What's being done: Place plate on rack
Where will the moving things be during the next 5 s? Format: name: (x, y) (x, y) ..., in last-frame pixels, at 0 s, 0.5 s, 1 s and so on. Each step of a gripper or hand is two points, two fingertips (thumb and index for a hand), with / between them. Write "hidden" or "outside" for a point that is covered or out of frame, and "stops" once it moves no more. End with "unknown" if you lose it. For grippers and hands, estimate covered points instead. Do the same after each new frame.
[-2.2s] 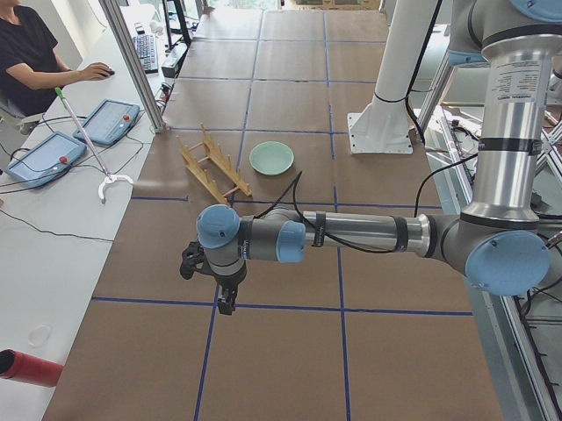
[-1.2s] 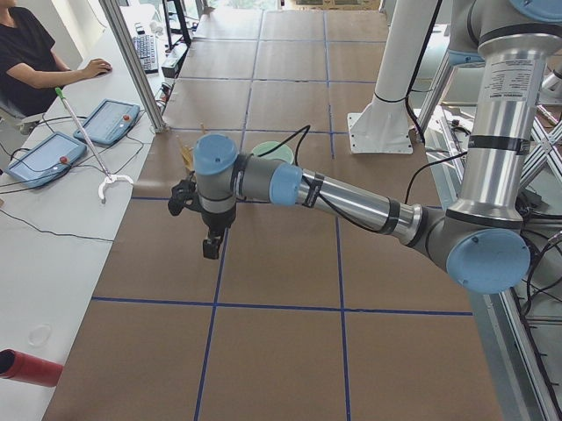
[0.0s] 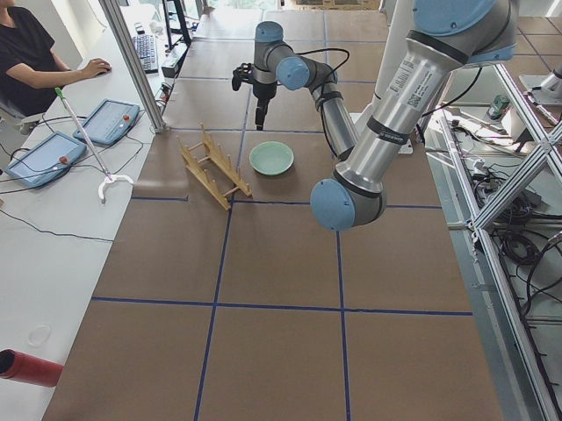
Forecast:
light green plate: (271, 158) (271, 158) (271, 158) (271, 158) (270, 154) (267, 145) (264, 136) (250, 113) (225, 92) (208, 87) (199, 94)
robot gripper: (259, 131)/(260, 127) (265, 138)/(266, 135) (271, 146)/(272, 143) (273, 149)/(274, 146) (272, 145)/(273, 143) (269, 132)/(270, 130) (265, 119)/(266, 118) (250, 91)/(251, 89) (225, 70)/(225, 68) (208, 67)/(209, 66) (199, 79)/(201, 77)
person's right hand: (100, 66)/(111, 68) (109, 54)/(118, 55) (118, 42)/(126, 43) (128, 39)/(137, 41) (116, 34)/(124, 35) (73, 25)/(78, 23) (29, 16)/(33, 11) (2, 9)/(4, 2) (5, 9)/(7, 1) (9, 9)/(9, 1) (10, 10)/(11, 2)

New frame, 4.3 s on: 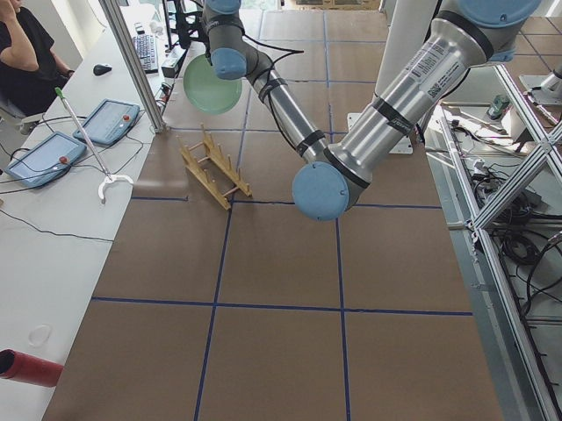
light green plate: (212, 84) (203, 91) (194, 98) (187, 105) (189, 112) (190, 119) (191, 126) (191, 131) (192, 133) stops
robot gripper: (212, 62)/(212, 60) (203, 74)/(204, 72) (194, 85)/(196, 83) (188, 96)/(190, 94) (189, 103)/(191, 101) (190, 110)/(192, 109) (191, 118)/(192, 116) (191, 122)/(193, 120) (192, 125)/(194, 122) (193, 128)/(196, 124) (200, 129)/(203, 125)
person's right hand: (8, 9)/(8, 1) (10, 9)/(10, 2) (11, 10)/(12, 2) (18, 14)/(20, 7) (41, 27)/(45, 25) (64, 41)/(70, 43) (74, 59)/(79, 62) (76, 66)/(80, 69) stops

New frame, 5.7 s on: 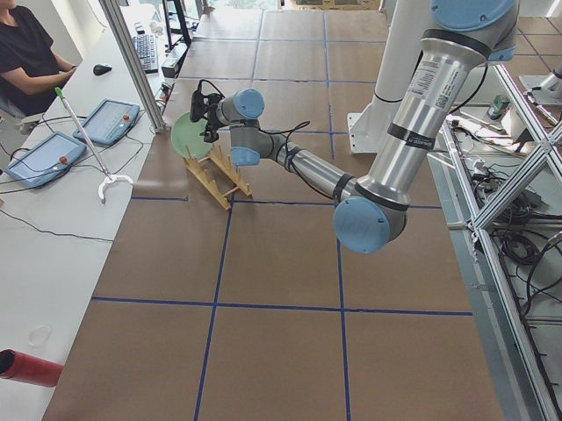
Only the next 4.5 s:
robot gripper: (206, 141)/(209, 138) (199, 159)/(202, 155) (188, 195)/(191, 191) (186, 234)/(188, 230) (212, 277)/(214, 273) (239, 320)/(240, 316) (247, 325)/(247, 321) (247, 319)/(248, 314) stops
person's right hand: (74, 68)/(79, 69) (74, 68)/(79, 69) (74, 68)/(79, 69) (73, 68)/(79, 69) (72, 71)/(77, 72) (71, 74)/(76, 76) (72, 68)/(78, 70) (74, 60)/(81, 61) (83, 61)/(92, 62) (93, 64)/(103, 65)

